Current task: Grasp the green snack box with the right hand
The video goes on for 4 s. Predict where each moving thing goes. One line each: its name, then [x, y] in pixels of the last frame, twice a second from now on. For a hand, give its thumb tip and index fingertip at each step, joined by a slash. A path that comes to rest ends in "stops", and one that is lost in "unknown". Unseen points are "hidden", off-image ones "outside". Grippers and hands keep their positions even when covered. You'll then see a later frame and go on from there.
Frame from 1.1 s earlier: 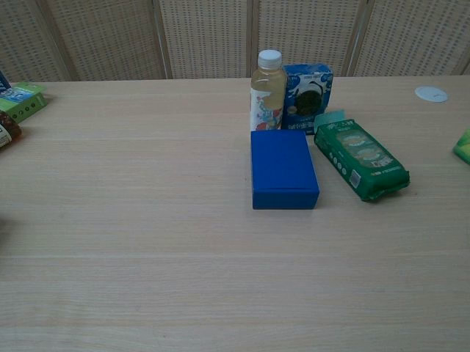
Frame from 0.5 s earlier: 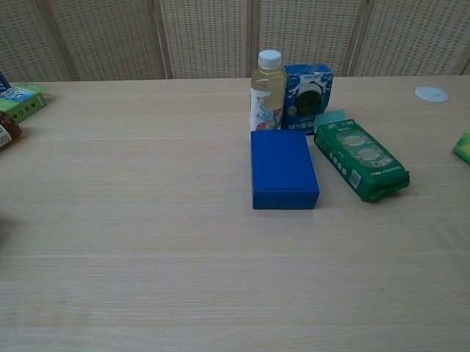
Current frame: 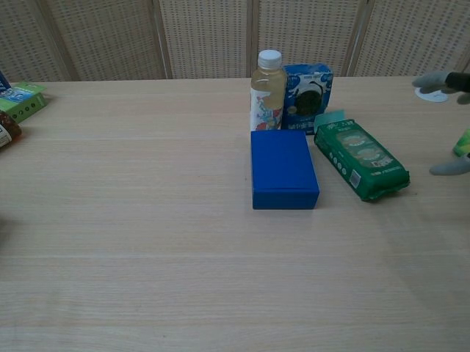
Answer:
green snack pack: [360, 157] [360, 157] [360, 157] [360, 157] [360, 157] [361, 156] [362, 146] [367, 99] [375, 31]
right robot hand: [430, 171]/[413, 84] [375, 176]/[371, 105] [353, 172]/[359, 109] [349, 175]/[361, 117] [349, 181]/[364, 125] [353, 184]/[370, 131] [355, 173]/[373, 124] outside outside

